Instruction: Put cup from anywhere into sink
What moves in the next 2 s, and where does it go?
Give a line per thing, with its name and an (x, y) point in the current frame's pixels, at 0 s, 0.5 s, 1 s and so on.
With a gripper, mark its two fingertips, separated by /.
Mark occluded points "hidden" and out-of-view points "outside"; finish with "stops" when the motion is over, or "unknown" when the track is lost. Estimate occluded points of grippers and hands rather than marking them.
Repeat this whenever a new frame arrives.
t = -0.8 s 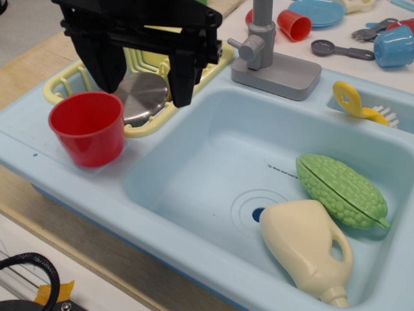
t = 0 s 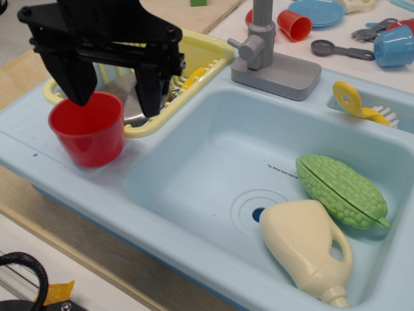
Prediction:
red plastic cup: (88, 128) (88, 128) (85, 130) (120, 126) (184, 116)
black robot gripper: (81, 104)/(151, 116) (84, 128)/(140, 137) (98, 146)/(130, 153) (141, 141)/(160, 147) (207, 132)/(224, 138)

